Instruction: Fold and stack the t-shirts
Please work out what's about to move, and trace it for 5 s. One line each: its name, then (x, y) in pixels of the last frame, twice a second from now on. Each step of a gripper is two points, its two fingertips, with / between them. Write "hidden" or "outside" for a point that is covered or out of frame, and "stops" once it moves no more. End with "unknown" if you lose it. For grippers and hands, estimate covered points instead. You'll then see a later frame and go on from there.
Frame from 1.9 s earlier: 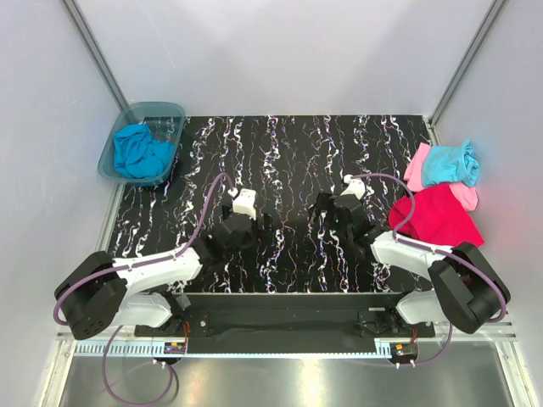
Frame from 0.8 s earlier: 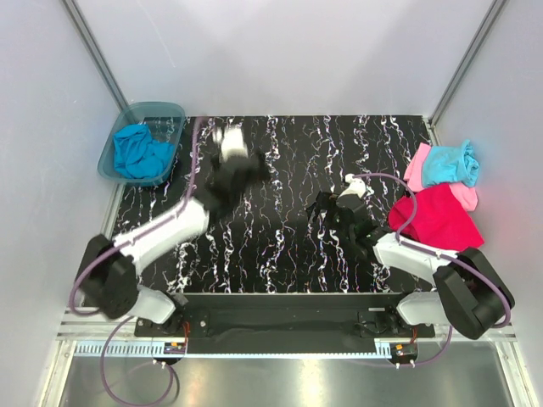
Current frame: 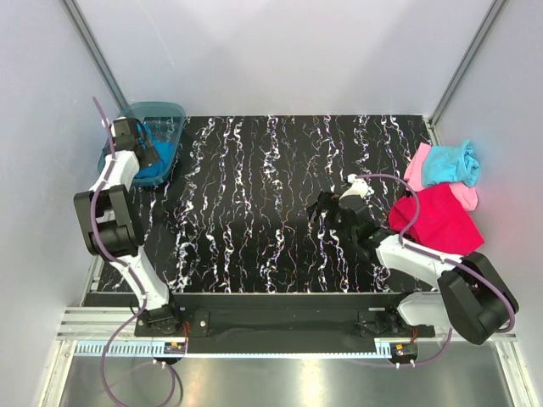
blue t-shirt: (141, 153) (141, 153) (141, 153) (141, 153) (141, 153) (142, 153) (152, 146) (197, 131) (247, 185) (277, 231) (292, 252)
translucent teal plastic bin: (143, 143) (143, 143) (143, 143) (143, 143) (143, 143) (143, 143) (146, 143) (152, 144) stops
robot's left gripper: (129, 173)/(152, 162) (143, 175)/(165, 165) (145, 165)/(167, 156) (145, 155)/(166, 145) (145, 150)/(165, 140) (155, 154)/(169, 147) (164, 146)/(164, 146) (207, 86)/(207, 86) (261, 173)/(261, 173) (312, 252)/(312, 252) (281, 246)/(310, 260)
robot's right gripper: (309, 209)/(333, 214) (309, 208)/(333, 213) (309, 207)/(333, 212) (308, 208)/(331, 212) (307, 207)/(331, 212) (307, 207)/(330, 211) (305, 210)/(328, 213) (304, 210)/(327, 212) (329, 203)/(353, 213) stops

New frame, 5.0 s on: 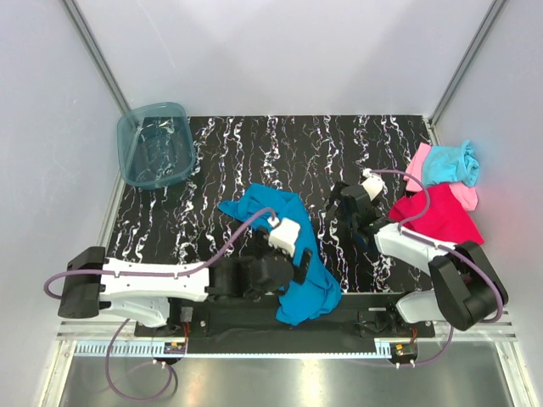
translucent teal plastic bin: (155, 145) (155, 145) (155, 145) (155, 145) (149, 144) (144, 143) stops
robot's left gripper: (277, 242)/(307, 256) (243, 182)/(271, 182) (248, 171)/(270, 167) (216, 164)/(236, 156) (202, 173)/(221, 162) (185, 175)/(203, 162) (195, 165)/(214, 153) (199, 152)/(218, 141) (196, 152)/(215, 141) (181, 139)/(201, 127) (242, 139)/(267, 133)

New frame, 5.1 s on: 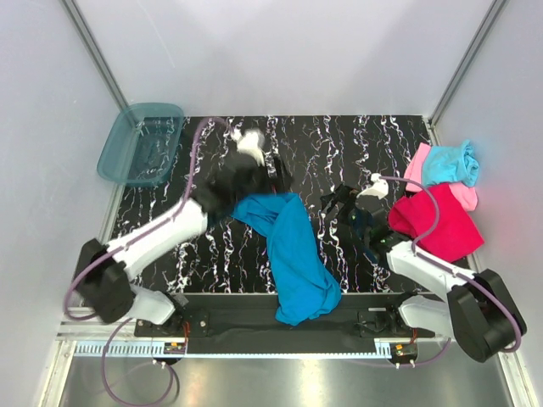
blue t-shirt: (292, 253) (292, 253) (292, 253) (292, 253) (292, 253) (293, 233) (295, 197) (320, 190) stops
robot's left gripper: (265, 178)/(291, 177) (246, 256)/(269, 263) (246, 276)/(269, 286) stops
robot's right gripper: (323, 197)/(344, 207) (324, 208)/(346, 216) (286, 233)/(311, 234) (278, 262)/(305, 255) (292, 264)/(292, 264) (294, 238)/(294, 238) (327, 162)/(327, 162) (350, 155)/(353, 156) (333, 173)/(360, 183) (313, 216)/(341, 220) (317, 217)/(344, 219)

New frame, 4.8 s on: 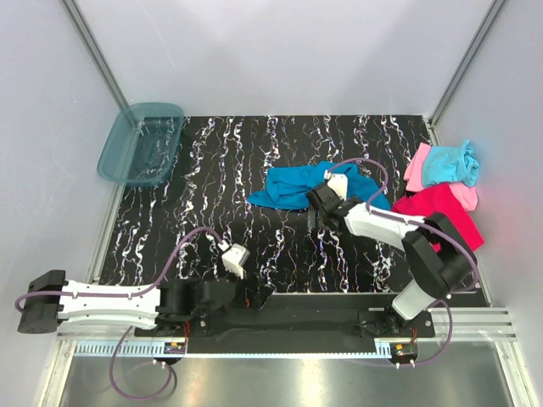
robot's left gripper: (249, 276)/(272, 288) (250, 275)/(272, 287) (250, 275)/(272, 286) (244, 269)/(268, 279) (240, 211)/(268, 210) (258, 195)/(284, 194) (263, 170)/(288, 169) (265, 178)/(287, 177) (267, 175)/(288, 174) (267, 173)/(288, 172) (272, 176)/(293, 176)
robot's right gripper: (318, 221)/(345, 223) (317, 215)/(340, 216) (330, 208)/(330, 208) (337, 182)/(337, 182) (351, 170)/(351, 170) (355, 181)/(355, 181) (351, 185)/(351, 185) stops

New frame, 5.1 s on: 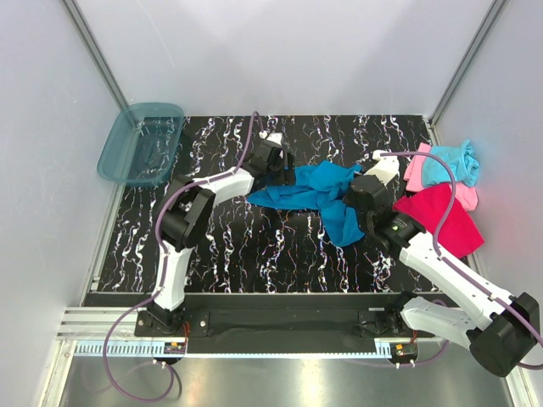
blue t-shirt: (319, 197) (319, 197) (315, 198) (302, 200) (293, 201) (291, 200) (298, 221) (301, 228) stops
robot's left gripper: (275, 179)/(294, 178) (283, 182)/(286, 182) (274, 185)/(274, 185) (246, 151)/(246, 151) (201, 155)/(201, 155) (161, 157)/(161, 157) (200, 162)/(200, 162) (215, 166)/(215, 166) (220, 165)/(220, 165) (227, 181)/(227, 181) (225, 183)/(225, 183)
robot's right gripper: (352, 184)/(352, 184) (352, 184)/(352, 184) (353, 184)/(353, 184) (370, 180)/(370, 180) (396, 172)/(396, 172) (427, 167)/(427, 167) (387, 186)/(387, 186) (385, 194)/(385, 194) (383, 176)/(383, 176) (365, 145)/(381, 158) (370, 206)/(383, 219)

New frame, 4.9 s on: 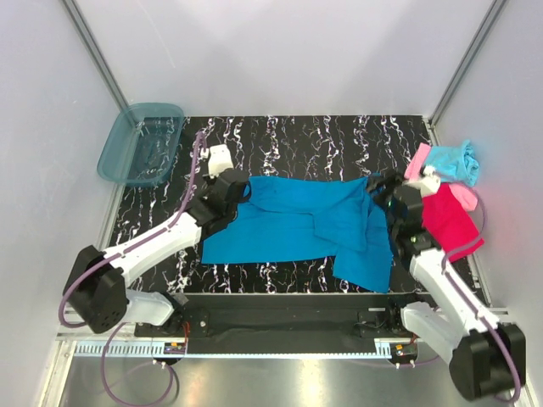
blue t-shirt: (304, 226) (304, 226) (304, 226) (304, 226) (304, 226) (305, 225) (306, 225) (313, 228) (317, 229) stops
robot's left gripper: (226, 182)/(226, 182) (225, 183)/(225, 183) (222, 183)/(222, 183) (222, 183)/(222, 183) (221, 182)/(221, 182) (221, 182)/(221, 182) (216, 168)/(216, 168) (217, 202)/(224, 200) (221, 212)/(240, 208) (240, 225)/(258, 223) (228, 227)/(245, 223)
robot's right gripper: (370, 176)/(384, 188) (362, 221)/(370, 230) (358, 224)/(368, 235) (360, 232)/(370, 242) (365, 238)/(365, 238) (370, 206)/(370, 206) (381, 167)/(381, 167) (388, 158)/(388, 158) (387, 161)/(387, 161) (386, 162)/(386, 162) (384, 166)/(384, 166)

